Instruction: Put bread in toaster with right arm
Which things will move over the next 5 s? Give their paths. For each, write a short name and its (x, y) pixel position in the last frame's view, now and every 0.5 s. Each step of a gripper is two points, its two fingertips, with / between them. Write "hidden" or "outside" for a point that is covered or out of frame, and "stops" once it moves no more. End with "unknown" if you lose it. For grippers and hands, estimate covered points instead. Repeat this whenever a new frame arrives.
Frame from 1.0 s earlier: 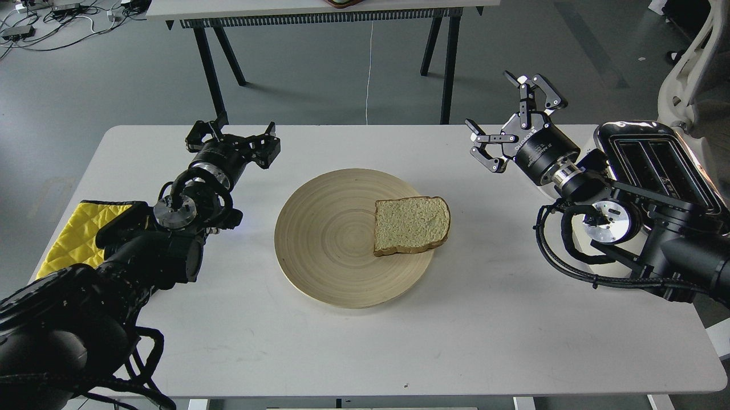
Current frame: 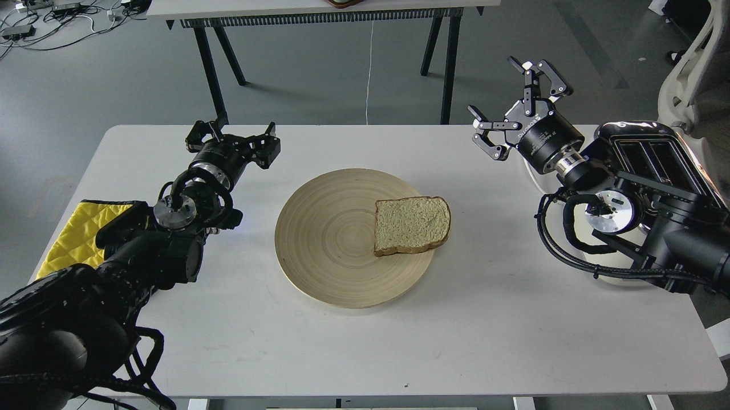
slice of bread: (411, 226) (411, 226) (411, 226) (411, 226) (406, 227) (403, 229) (403, 229) (403, 229) (397, 229) stops
robot's right gripper: (513, 61)/(475, 104) (490, 34)/(477, 88) (454, 121)/(479, 151) (451, 156)/(472, 187) (430, 179)/(449, 209) (430, 179)/(449, 209) (435, 188)/(454, 218) (429, 207)/(442, 224) (429, 214)/(438, 225) (429, 219)/(436, 228) (434, 223)/(437, 227)

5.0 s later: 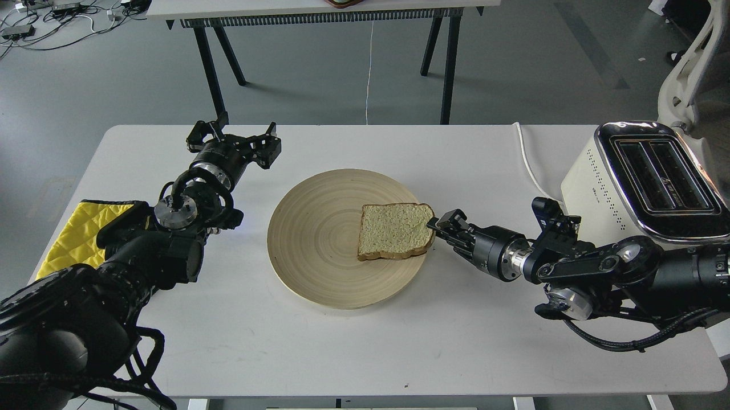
slice of bread: (396, 231) (396, 208) (401, 163) (516, 121) (608, 108) (664, 117) (686, 134) (683, 153) (671, 166) (647, 172) hidden
robot's right gripper: (434, 223)/(437, 227) (433, 197)/(433, 198) (440, 145)/(441, 146) (557, 92)/(558, 93) (696, 57)/(697, 57) outside outside outside (708, 145)/outside (665, 114)/(717, 128) outside/(592, 45)

